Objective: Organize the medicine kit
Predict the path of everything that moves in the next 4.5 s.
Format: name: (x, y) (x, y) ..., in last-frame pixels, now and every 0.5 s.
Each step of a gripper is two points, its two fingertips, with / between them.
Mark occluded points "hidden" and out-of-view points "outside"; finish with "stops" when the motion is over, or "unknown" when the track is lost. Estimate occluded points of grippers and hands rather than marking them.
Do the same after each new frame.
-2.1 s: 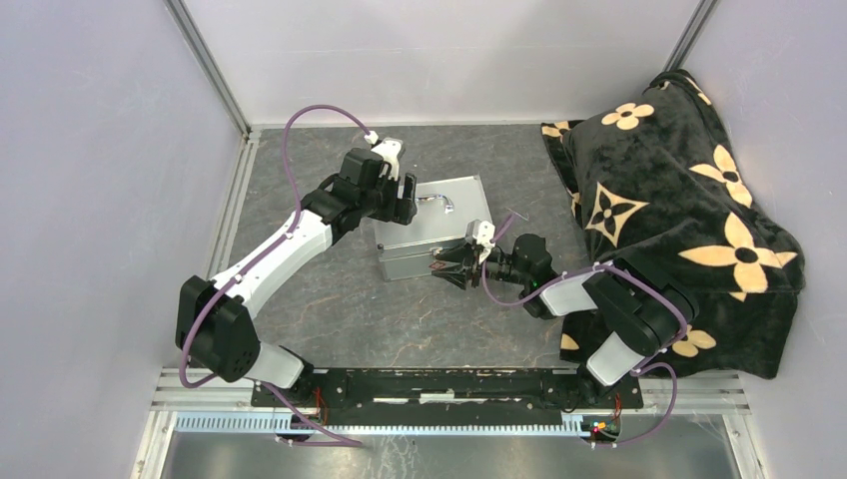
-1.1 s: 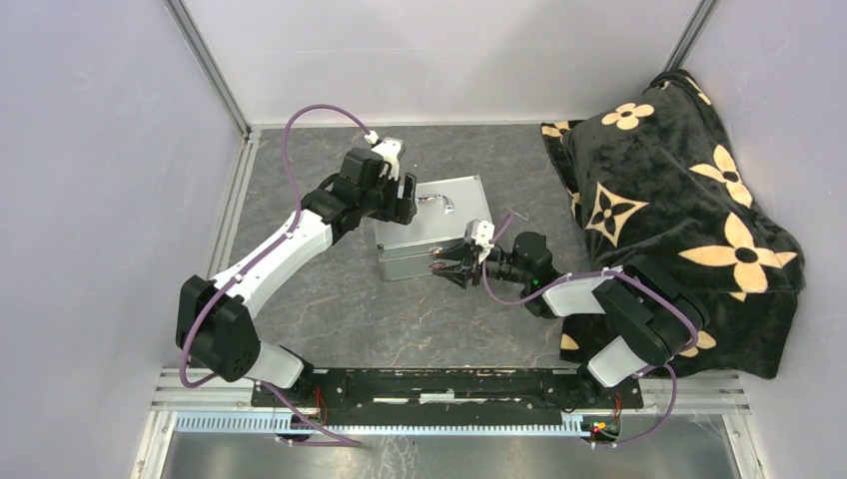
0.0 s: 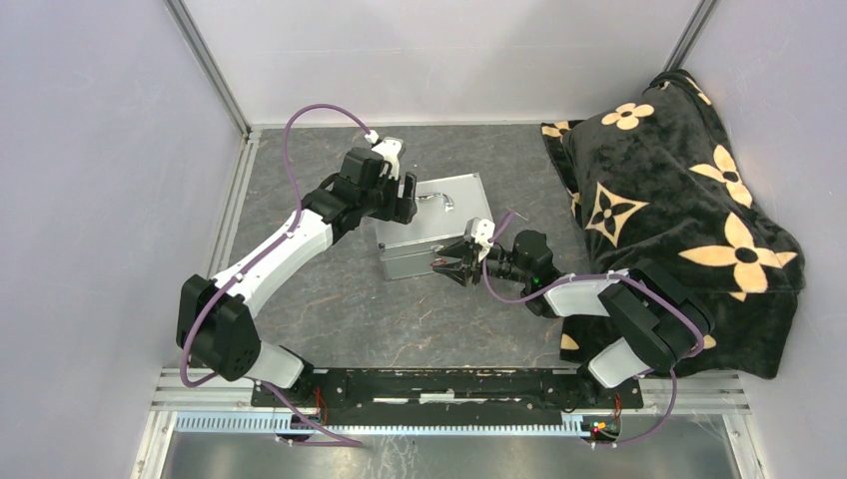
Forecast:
robot's left gripper: (388, 204)/(416, 211) (388, 203)/(416, 211) (388, 203)/(416, 211) (388, 203)/(416, 211) (388, 203)/(416, 210) (388, 203)/(416, 210) (388, 203)/(416, 210) (389, 203)/(416, 211) (366, 201)/(397, 209) (315, 243)/(353, 245)
robot's right gripper: (434, 266)/(438, 252) (434, 265)/(438, 251) (434, 268)/(438, 254) (434, 271)/(438, 257) (434, 259)/(438, 245) (434, 258)/(438, 243) (446, 249)/(453, 232) (470, 254)/(488, 233) (508, 251)/(543, 240) (533, 260)/(573, 256)

